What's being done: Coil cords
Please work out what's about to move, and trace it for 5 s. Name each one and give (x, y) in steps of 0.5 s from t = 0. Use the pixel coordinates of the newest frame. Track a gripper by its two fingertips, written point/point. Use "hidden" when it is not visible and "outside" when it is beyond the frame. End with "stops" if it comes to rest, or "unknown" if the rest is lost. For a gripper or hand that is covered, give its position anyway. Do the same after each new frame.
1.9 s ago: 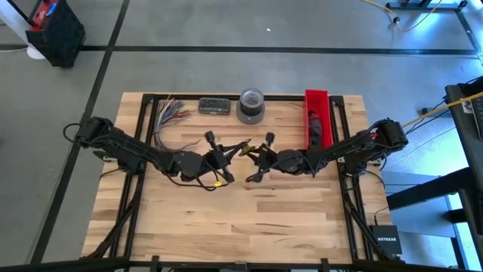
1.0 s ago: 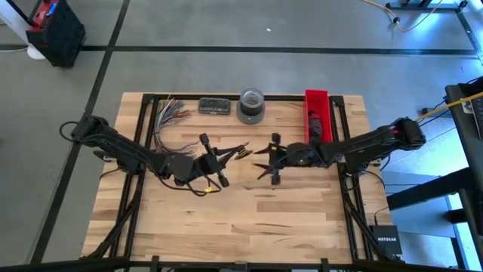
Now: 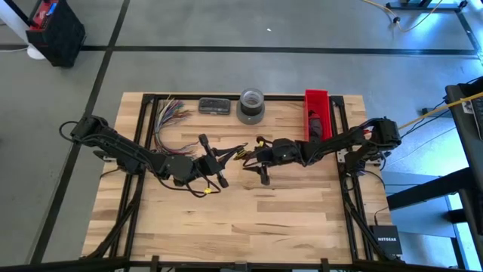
robot's right gripper: (242, 169)/(242, 160) (241, 170)/(240, 163) (248, 151)/(248, 151) (253, 153)/(253, 153) (244, 162)/(244, 161) (236, 160)/(236, 159) (241, 159)/(241, 159) (246, 162)/(247, 157) (254, 170)/(253, 162) (246, 168)/(246, 160) (248, 157)/(248, 157)

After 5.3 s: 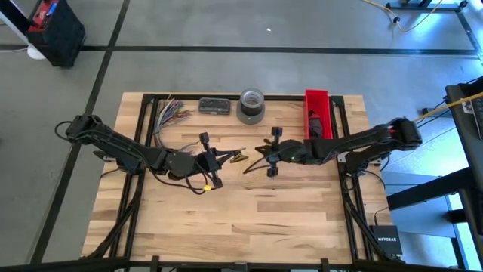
small spool of yellow wire: (239, 157) (239, 157) (239, 157) (237, 155) (237, 152) (239, 154) (239, 148) (241, 144) (242, 144) (242, 146) (244, 149)
robot's left gripper: (235, 151)/(235, 152) (235, 151)/(235, 151) (235, 151)/(235, 151) (234, 151)/(234, 151) (232, 145)/(232, 145) (235, 150)/(235, 150) (234, 143)/(234, 144) (237, 137)/(237, 137) (241, 149)/(241, 149) (240, 140)/(240, 140) (241, 142)/(241, 142)
robot's right gripper: (256, 150)/(256, 150) (250, 166)/(250, 159) (245, 164)/(245, 161) (256, 146)/(256, 145) (261, 142)/(261, 142) (262, 141)/(262, 141) (252, 159)/(252, 159) (238, 164)/(238, 163) (236, 160)/(236, 159) stops

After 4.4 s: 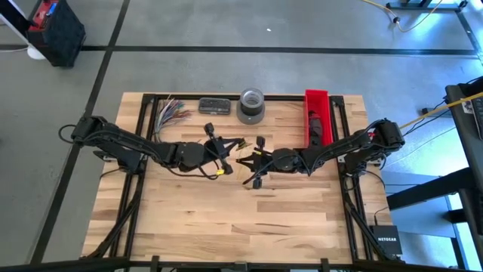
small spool of yellow wire: (242, 145) (243, 148) (244, 151) (241, 149) (238, 147) (238, 148) (238, 148) (235, 150) (233, 151) (231, 154) (232, 149)
robot's left gripper: (240, 140)/(240, 140) (241, 140)/(241, 140) (243, 145)/(244, 145) (241, 142)/(241, 142) (235, 142)/(235, 142) (235, 142)/(235, 142) (235, 142)/(235, 142) (232, 145)/(232, 145) (229, 143)/(229, 143) (232, 151)/(232, 151) (232, 144)/(232, 144)
robot's right gripper: (236, 160)/(236, 160) (234, 160)/(234, 160) (233, 162)/(233, 161) (237, 164)/(237, 160) (248, 167)/(249, 156) (231, 171)/(232, 160) (235, 163)/(235, 162) (240, 155)/(240, 155) (248, 147)/(248, 147) (256, 138)/(256, 138) (249, 147)/(250, 146)

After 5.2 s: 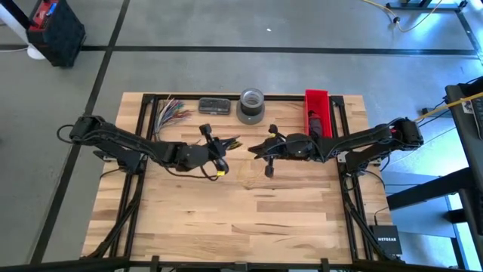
small spool of yellow wire: (233, 144) (236, 142) (240, 144) (242, 146) (239, 148) (238, 149) stops
robot's left gripper: (233, 139)/(233, 139) (236, 137)/(236, 137) (243, 139)/(243, 139) (237, 140)/(237, 140) (235, 143)/(235, 143) (234, 143)/(234, 144) (234, 144)/(234, 144) (234, 145)/(234, 145) (233, 151)/(233, 151) (234, 148)/(234, 148) (235, 145)/(235, 145)
robot's right gripper: (248, 150)/(248, 149) (237, 155)/(237, 154) (234, 156)/(234, 155) (237, 157)/(237, 157) (238, 158)/(238, 157) (244, 165)/(244, 155) (239, 168)/(239, 158) (240, 158)/(240, 157) (255, 141)/(255, 141) (252, 150)/(252, 149) (245, 157)/(245, 157)

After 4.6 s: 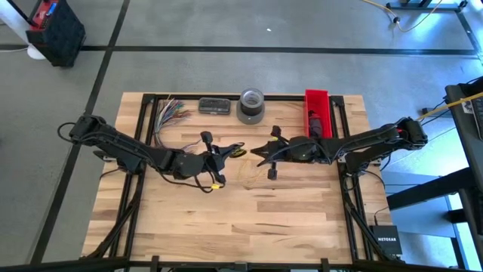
robot's right gripper: (251, 152)/(251, 152) (243, 158)/(243, 158) (240, 162)/(240, 157) (248, 169)/(247, 161) (263, 159)/(263, 152) (251, 158)/(251, 152) (250, 162)/(250, 156) (249, 163)/(248, 159) (253, 148)/(253, 148) (253, 157)/(253, 157) (242, 161)/(242, 161)

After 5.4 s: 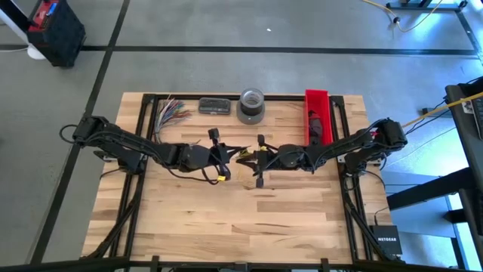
small spool of yellow wire: (244, 154) (244, 151) (244, 149) (245, 148) (246, 149) (241, 154) (239, 156) (238, 156) (238, 156) (237, 157) (234, 158)
robot's left gripper: (241, 147)/(241, 147) (241, 143)/(241, 143) (240, 142)/(240, 142) (240, 142)/(240, 142) (242, 143)/(242, 143) (237, 150)/(237, 150) (234, 151)/(234, 151) stops
robot's right gripper: (236, 162)/(236, 162) (236, 161)/(236, 161) (237, 162)/(237, 160) (238, 162)/(238, 158) (237, 161)/(237, 161) (242, 155)/(242, 154) (247, 156)/(248, 150) (252, 164)/(251, 156) (243, 156)/(243, 151) (251, 145)/(251, 145) (259, 141)/(259, 141)

